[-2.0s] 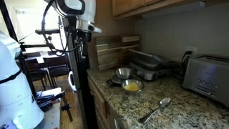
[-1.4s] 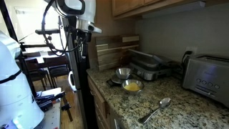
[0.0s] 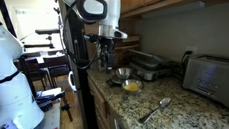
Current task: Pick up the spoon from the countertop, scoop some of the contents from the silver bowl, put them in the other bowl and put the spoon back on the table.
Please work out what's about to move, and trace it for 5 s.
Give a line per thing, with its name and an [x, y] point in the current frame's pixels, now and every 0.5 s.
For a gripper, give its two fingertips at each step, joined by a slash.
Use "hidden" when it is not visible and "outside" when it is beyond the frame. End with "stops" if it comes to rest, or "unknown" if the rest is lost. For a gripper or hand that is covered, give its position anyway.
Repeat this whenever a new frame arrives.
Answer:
black two-finger gripper: [102, 67]/[109, 73] [110, 70]/[119, 77] [121, 76]/[133, 85] [127, 81]/[141, 91] [134, 85]/[150, 97] [141, 92]/[159, 105] [147, 99]/[166, 112] [150, 102]/[169, 115] [153, 105]/[167, 116] [158, 108]/[163, 112] [159, 109]/[161, 111]

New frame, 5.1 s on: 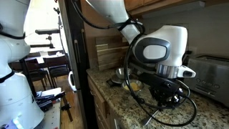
metal spoon: [157, 111] [150, 101] [142, 91] [136, 87] [130, 84] [130, 83] [133, 81] [136, 81] [140, 80] stops
black two-finger gripper: [159, 109]/[161, 111] [151, 99]/[153, 101] [143, 89]/[145, 91] [137, 86]/[139, 87] [131, 84]/[132, 85] [130, 84]/[132, 85] [133, 82]/[134, 83] [135, 82]/[136, 83] [139, 80]/[141, 82] [140, 81]/[141, 83] [139, 83]/[139, 84]

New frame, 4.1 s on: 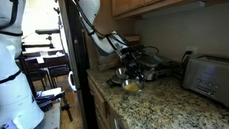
metal spoon: [141, 80] [141, 81] [140, 82] [140, 82] [140, 82] [141, 81] [143, 81] [142, 82] [141, 84] [140, 85] [138, 88]
black two-finger gripper: [141, 80]/[142, 82] [140, 81]/[140, 83] [139, 83]/[139, 85] [138, 85]/[138, 86] [139, 84]/[139, 86] [140, 83]/[140, 85] [141, 84]/[141, 85] [140, 86]/[140, 87] [139, 86]/[139, 88] [138, 87]/[138, 89] [137, 88]/[138, 90]

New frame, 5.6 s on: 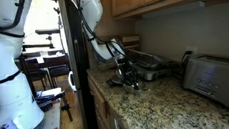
metal spoon: [137, 88] [137, 88] [137, 88] [137, 86] [138, 84] [137, 82] [136, 77] [134, 73] [131, 71] stops
black two-finger gripper: [136, 87]/[137, 90] [136, 87]/[137, 90] [136, 87]/[137, 90] [136, 85]/[137, 87] [137, 83]/[137, 85] [136, 80]/[137, 82] [134, 76]/[135, 77] [132, 71]/[133, 73] [129, 69]/[129, 70] stops

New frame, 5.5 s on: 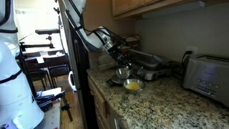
metal spoon: [133, 70] [132, 70] [131, 70] [129, 66] [127, 63] [129, 62] [133, 63] [137, 65] [138, 71] [139, 78] [143, 84]
black two-finger gripper: [131, 68]/[130, 70] [130, 68]/[130, 70] [130, 68]/[130, 70] [129, 64]/[128, 66] [128, 62]/[128, 63] [130, 61]/[129, 62] [134, 62]/[134, 63] [138, 63]/[137, 65] [139, 68]/[139, 70] [141, 75]/[141, 76] [144, 80]/[146, 82]

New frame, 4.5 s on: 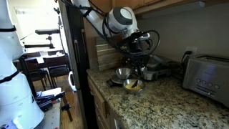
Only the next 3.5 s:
metal spoon: [139, 77] [143, 83] [149, 94] [154, 102] [157, 106] stops
black two-finger gripper: [140, 74]/[141, 76] [144, 80]/[145, 82] [150, 90]/[152, 91] [157, 99]/[159, 101] [159, 103]/[163, 106] [155, 99]/[165, 104] [149, 90]/[164, 95] [145, 83]/[164, 90]

